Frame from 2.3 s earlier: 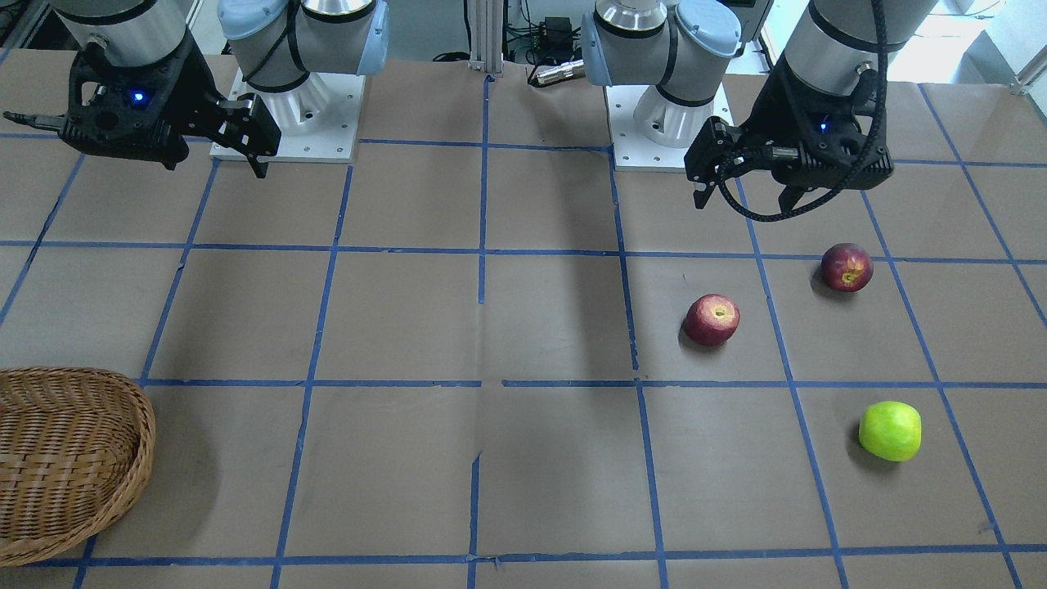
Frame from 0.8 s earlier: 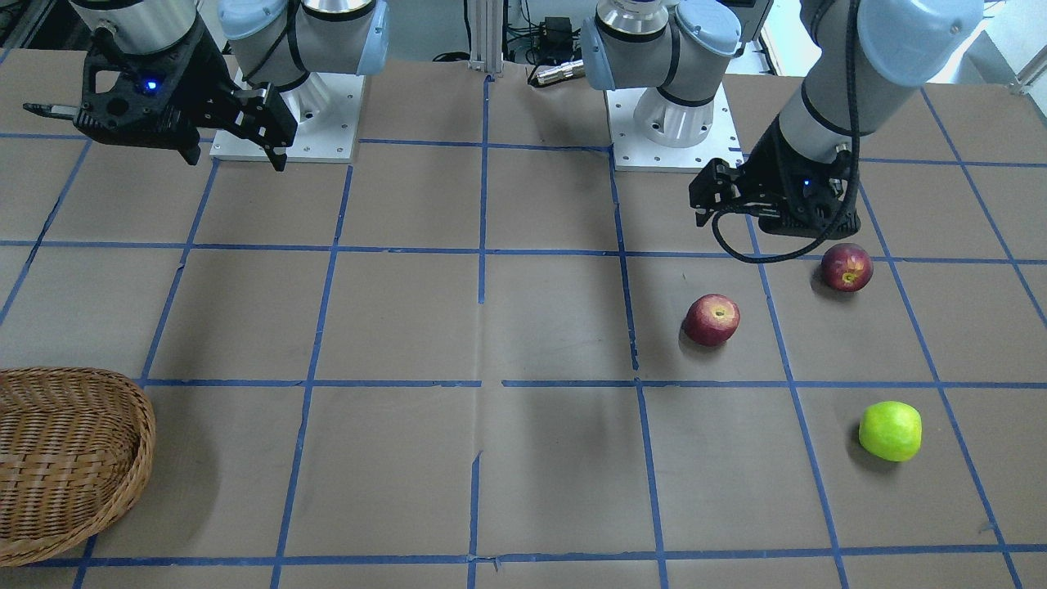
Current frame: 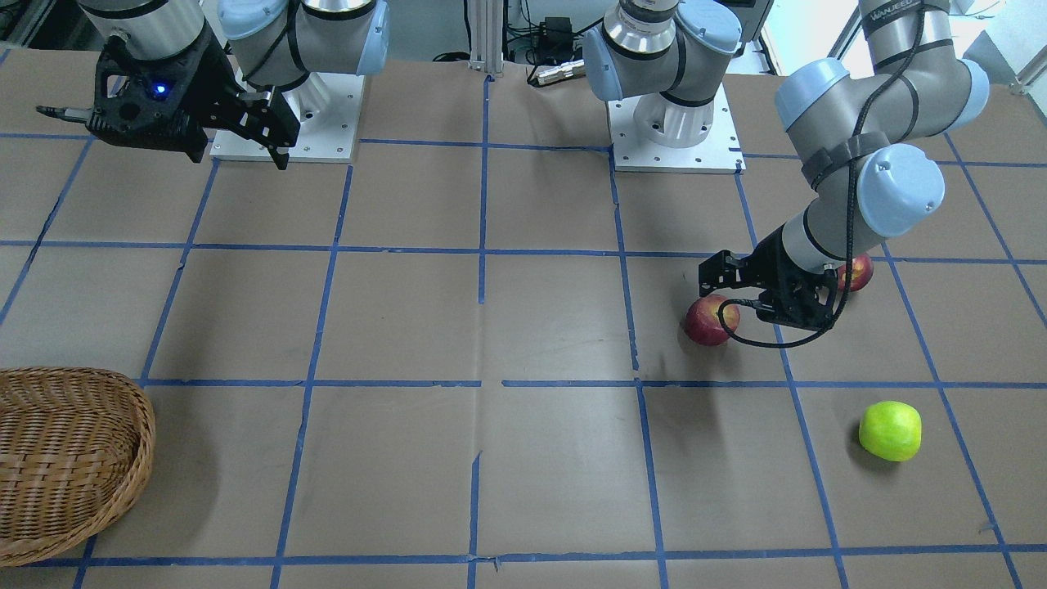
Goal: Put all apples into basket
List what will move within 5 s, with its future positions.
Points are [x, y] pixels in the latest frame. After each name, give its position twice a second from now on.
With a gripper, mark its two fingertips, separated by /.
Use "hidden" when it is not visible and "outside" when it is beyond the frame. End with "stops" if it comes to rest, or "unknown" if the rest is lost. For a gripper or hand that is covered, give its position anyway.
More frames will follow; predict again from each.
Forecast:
red apple: [712, 321] [712, 321] [712, 322] [684, 330] [600, 343] [487, 357] [476, 361] [468, 365] stops
robot's left gripper: [756, 302]/[702, 291] [744, 316]/[692, 309] [732, 322]/[683, 317] [727, 330]/[683, 326] [610, 338]/[561, 333] [513, 355]/[464, 347] [505, 360]/[448, 351] [554, 358]/[492, 348] [762, 302]/[699, 294] [877, 256]/[831, 268] [885, 243]/[852, 262]
robot's right gripper: [283, 166]/[205, 159] [282, 165]/[205, 158] [282, 165]/[205, 158] [282, 165]/[205, 158] [279, 167]/[201, 159] [278, 171]/[200, 164] [285, 203]/[210, 195] [297, 231]/[228, 222] [333, 279]/[267, 266] [436, 322]/[373, 308] [487, 344]/[427, 332]

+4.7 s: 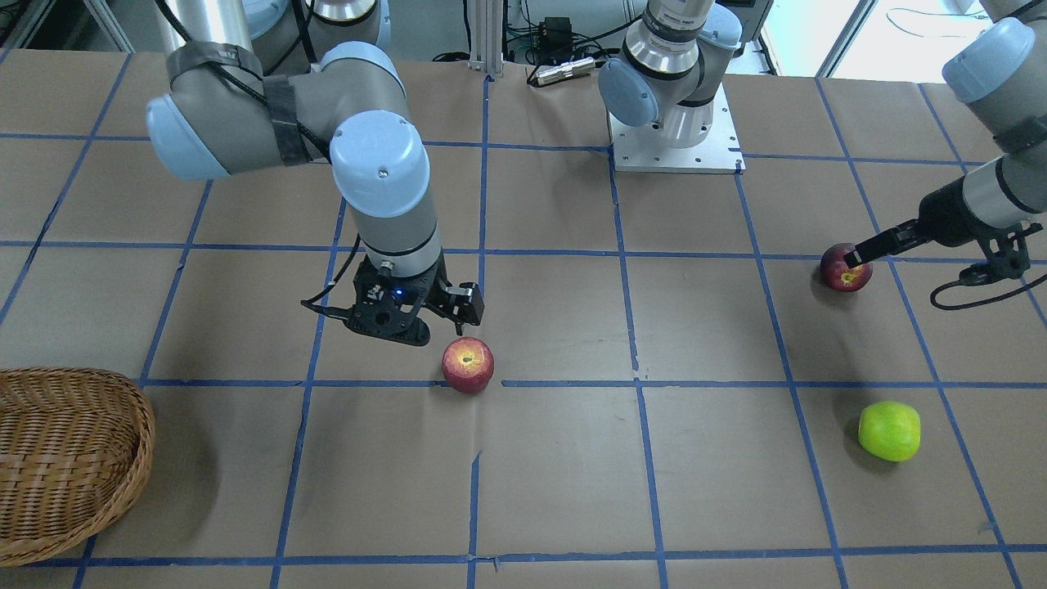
red apple: [468, 365] [468, 367] [468, 368] [466, 371] [332, 376] [197, 381] [100, 400] [37, 432] [13, 454] stops
dark red apple: [846, 268] [846, 268] [846, 268] [847, 267] [838, 278] [828, 289] [749, 311] [609, 343] [528, 366] [476, 409] [432, 452]
robot's left gripper: [890, 247]/[849, 262] [879, 244]/[847, 263] [871, 250]/[840, 270] [866, 261]/[840, 278] [888, 261]/[862, 278] [895, 269]/[864, 283] [769, 307]/[727, 313] [622, 334]/[578, 341] [534, 363]/[489, 376] [524, 369]/[466, 383] [645, 365]/[583, 375]
robot's right gripper: [462, 330]/[400, 317] [489, 349]/[430, 338] [495, 364]/[437, 353] [492, 367]/[438, 357] [483, 364]/[435, 355] [300, 380]/[244, 366] [100, 393]/[35, 386] [50, 422]/outside [38, 460]/outside [41, 454]/outside [88, 402]/[11, 399]

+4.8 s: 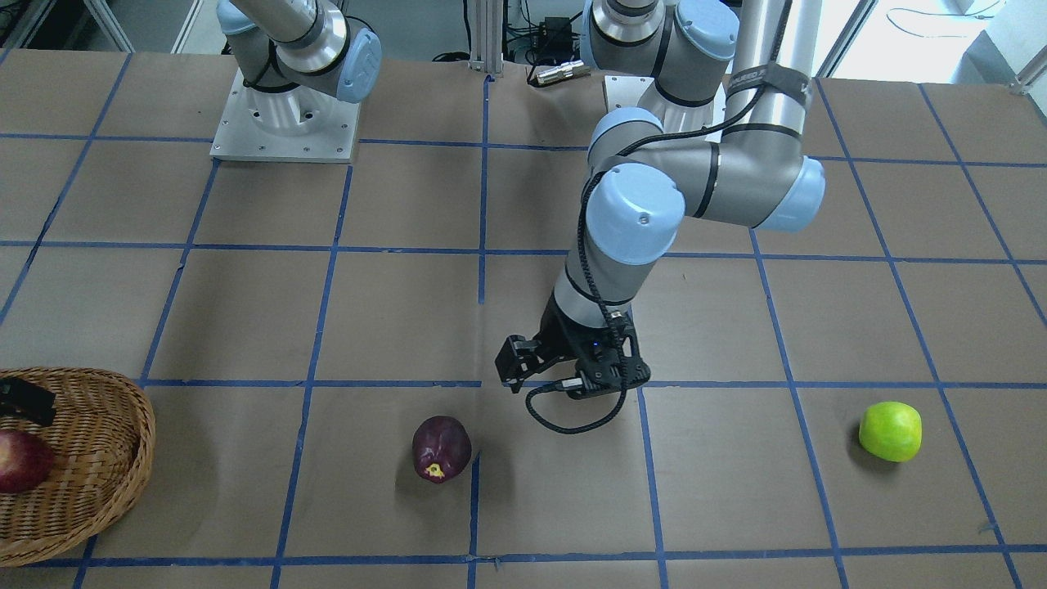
dark red apple: [440, 448] [421, 457] [424, 461] [429, 473] [429, 482] [427, 481] [423, 483] [419, 484] hidden hidden hidden
green apple: [890, 430] [890, 430] [890, 430] [890, 430] [890, 430] [890, 430] [883, 434] [870, 434] [743, 416] [605, 398] [486, 383]
robot's left gripper: [577, 374]/[516, 386] [765, 353]/[704, 359] [916, 375]/[855, 366] [957, 407]/[893, 390] [939, 421]/[878, 396] [917, 427]/[860, 400] [908, 432]/[857, 407] [894, 433]/[844, 410] [757, 392]/[708, 383] [572, 374]/[523, 377] [504, 366]/[456, 372]
robot's right gripper: [49, 421]/outside [190, 404]/[119, 392] [313, 416]/[246, 397] [404, 431]/[336, 422] [444, 443]/[377, 438] [448, 456]/[384, 452] [452, 472]/[388, 467] [451, 474]/[391, 469] [393, 479]/[333, 472] [126, 475]/[62, 455] outside

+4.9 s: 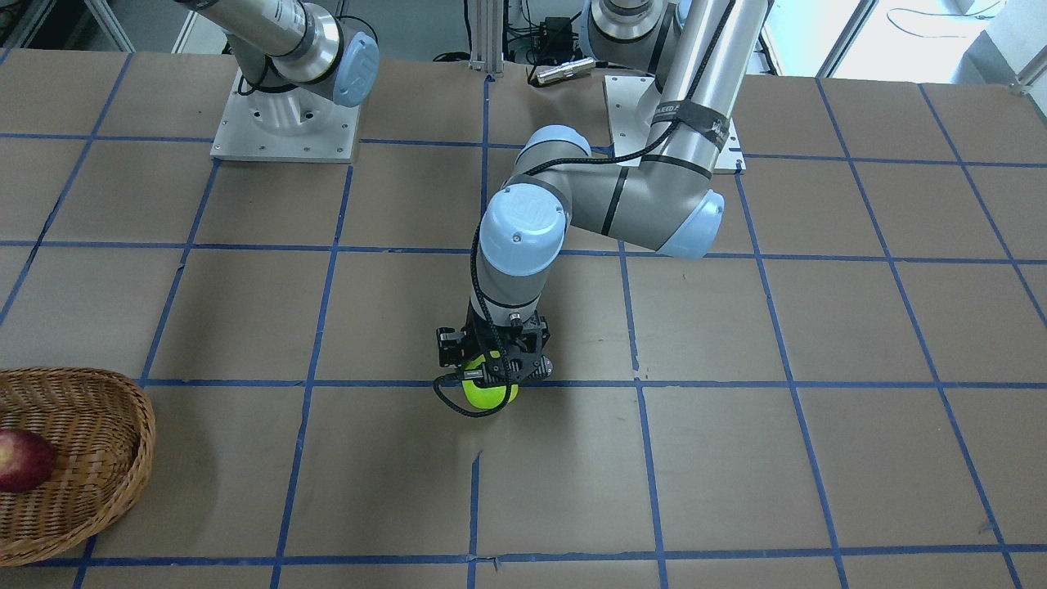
robot's left gripper: [508, 365]/[461, 371] [512, 373]/[448, 378] [600, 306]/[521, 301] [731, 221]/[652, 216] [787, 198]/[709, 198] [768, 215]/[689, 219] stops
robot's right gripper: outside outside outside outside [116, 425]/[37, 409] [310, 427]/[241, 399] [447, 428]/[391, 391] [462, 434]/[417, 389] [474, 425]/[432, 382] [485, 418]/[443, 376] [486, 406]/[447, 368]

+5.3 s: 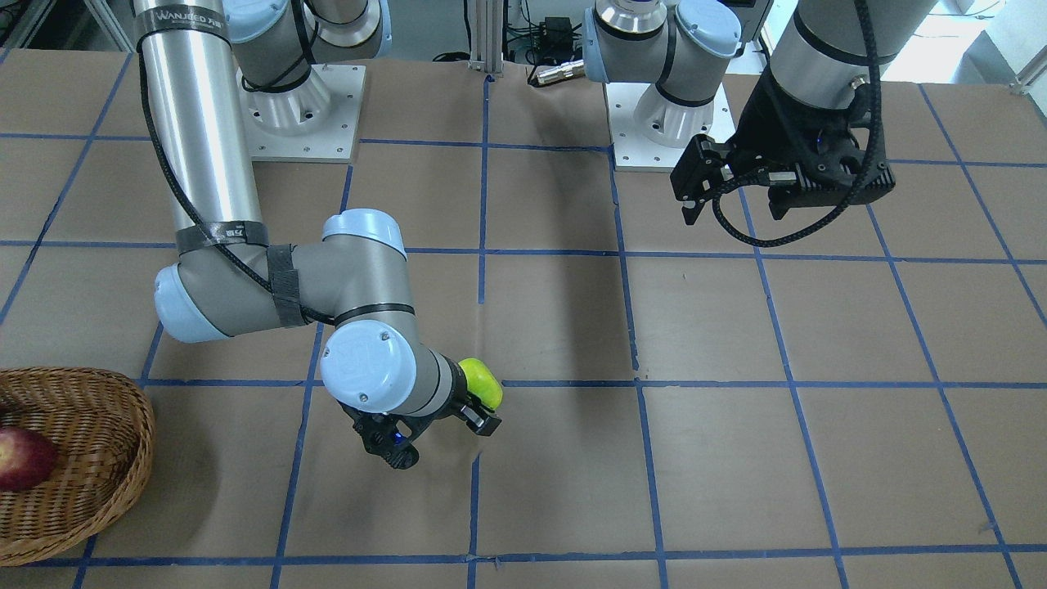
green apple: [474, 388] [339, 390] [203, 393] [88, 405] [46, 444] [74, 473] [78, 477] [82, 480] stops
robot's right gripper: [485, 412]/[447, 377] [430, 415]/[387, 381] [228, 419]/[174, 390] [87, 427]/[25, 409] [60, 462]/outside [59, 442]/outside [34, 327]/outside [105, 204]/[16, 182] [237, 186]/[152, 175] [275, 185]/[192, 179] [284, 185]/[200, 186]

